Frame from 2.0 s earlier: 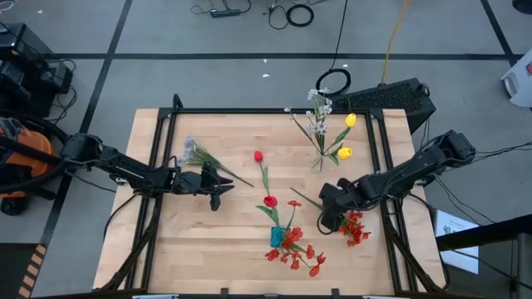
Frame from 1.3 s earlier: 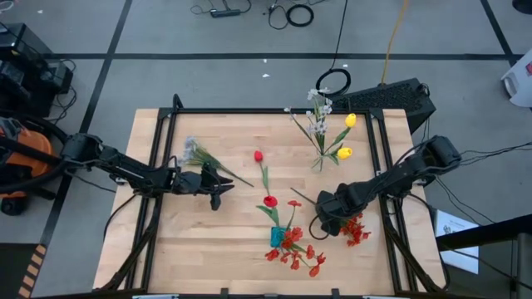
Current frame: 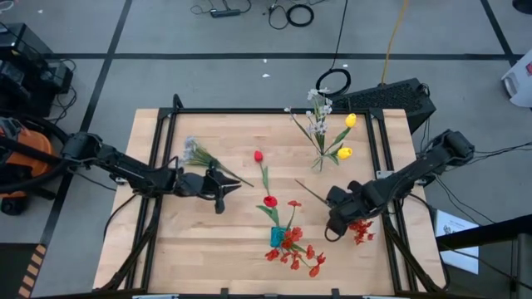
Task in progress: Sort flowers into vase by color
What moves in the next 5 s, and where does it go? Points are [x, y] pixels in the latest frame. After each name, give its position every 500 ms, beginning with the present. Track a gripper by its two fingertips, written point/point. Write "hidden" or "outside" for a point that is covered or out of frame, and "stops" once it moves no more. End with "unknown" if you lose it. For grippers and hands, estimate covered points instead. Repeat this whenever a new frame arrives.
red flower bunch: [347, 219] [337, 202] [318, 179] [297, 163] [283, 157] [273, 153] [264, 157] [267, 159] stops
robot's left gripper: [241, 183]/[241, 186] [247, 179]/[248, 182] [248, 170]/[248, 174] [248, 168]/[249, 172] [246, 158]/[249, 167] [244, 151]/[246, 157] [252, 155]/[249, 154] [252, 149]/[248, 149] [252, 143]/[249, 142] stops
robot's right gripper: [336, 210]/[337, 210] [326, 195]/[326, 195] [306, 169]/[306, 169] [291, 154]/[291, 154] [276, 148]/[276, 148] [269, 140]/[269, 140] [255, 147]/[255, 147] [258, 155]/[258, 155] stops

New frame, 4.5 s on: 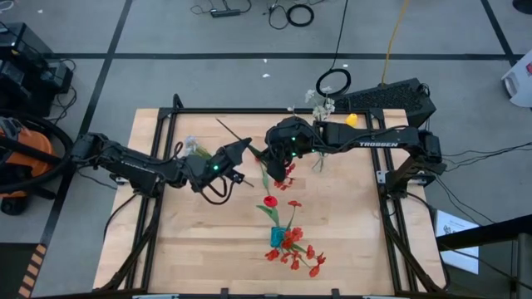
red flower bunch: [269, 161] [269, 161] [269, 162] [262, 156] [250, 145] [248, 155] [248, 171] [249, 187] [254, 205] [269, 208] [280, 213]
robot's left gripper: [251, 138]/[248, 139] [251, 140]/[251, 140] [247, 139]/[247, 139] [237, 134]/[237, 134] [225, 137]/[226, 138] [237, 149]/[237, 150] [243, 190]/[243, 191] [267, 209]/[267, 210] [268, 227]/[268, 227] [284, 225]/[284, 226] [288, 228]/[288, 228]
robot's right gripper: [259, 157]/[259, 157] [259, 157]/[259, 156] [260, 154]/[263, 145] [295, 147]/[299, 137] [332, 178]/[335, 172] [318, 202]/[319, 197] stops

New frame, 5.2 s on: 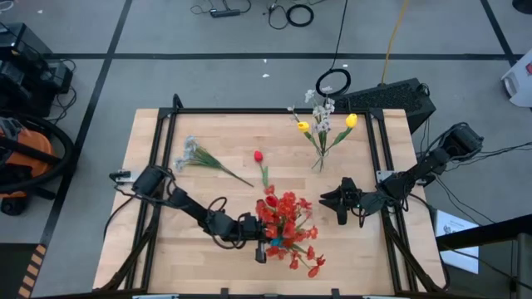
red flower bunch: [282, 216] [287, 222] [291, 228] [296, 233] [294, 230] [292, 226] stops
pale blue flower bunch: [202, 159] [202, 159] [202, 159] [202, 159] [202, 159] [202, 159] [202, 159] [202, 159] [202, 159] [202, 160] [214, 157]
robot's left gripper: [290, 229]/[290, 230] [292, 228]/[292, 230] [292, 230]/[292, 234] [290, 230]/[290, 238] [283, 230]/[283, 239] [264, 207]/[266, 214] [230, 177]/[236, 180] [224, 160]/[230, 160] [219, 161]/[224, 160] [222, 170]/[227, 168] [223, 167]/[228, 167]

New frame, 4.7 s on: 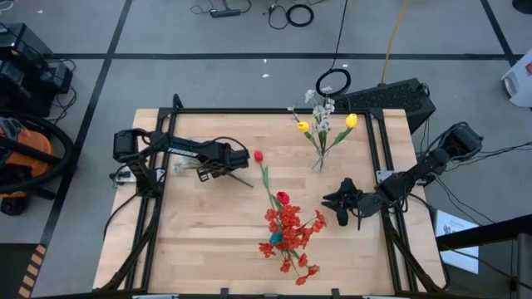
pale blue flower bunch: [202, 160] [222, 155] [242, 150] [258, 143] [254, 130] [249, 116] [280, 130] [325, 138] [334, 132] [334, 124] [330, 122]
red tulip: [264, 177] [267, 177] [270, 176] [274, 176] [281, 176] [289, 175] stops
robot's left gripper: [221, 170]/[227, 168] [224, 165]/[229, 167] [227, 171]/[227, 171] [248, 162]/[248, 162] [259, 148]/[259, 148] [257, 146]/[257, 146] [290, 162]/[290, 162] [329, 160]/[329, 160] [328, 144]/[328, 144] stops

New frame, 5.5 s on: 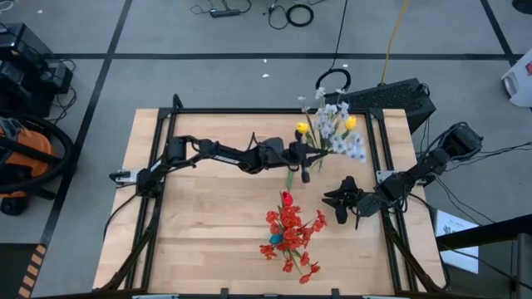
pale blue flower bunch: [338, 136] [328, 125] [324, 143] [311, 137] stops
robot's left gripper: [327, 151]/[327, 154] [323, 147]/[326, 154] [321, 152]/[324, 159] [317, 152]/[320, 159] [315, 149]/[319, 155] [316, 153]/[319, 159] [305, 159]/[307, 166] [286, 159]/[290, 165] [270, 159]/[274, 164] [275, 169]/[281, 172] [286, 170]/[291, 173]

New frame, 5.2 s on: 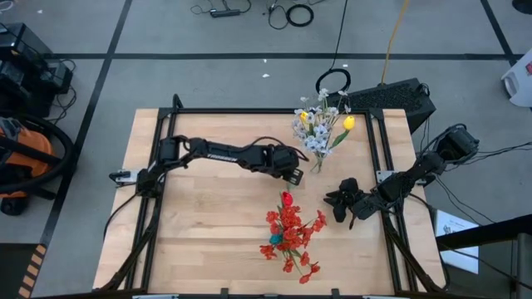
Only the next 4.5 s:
red tulip: [290, 175] [288, 175] [284, 175] [262, 177] [254, 178] [249, 180] [256, 189] [275, 196] [278, 201] [282, 204]
robot's left gripper: [285, 170]/[291, 172] [285, 177]/[290, 180] [281, 178]/[281, 178] [259, 178]/[259, 179] [241, 181]/[242, 181] [249, 181]/[249, 181] [259, 196]/[259, 196] [277, 204]/[277, 205] [277, 209]/[277, 210] [282, 214]/[282, 214]

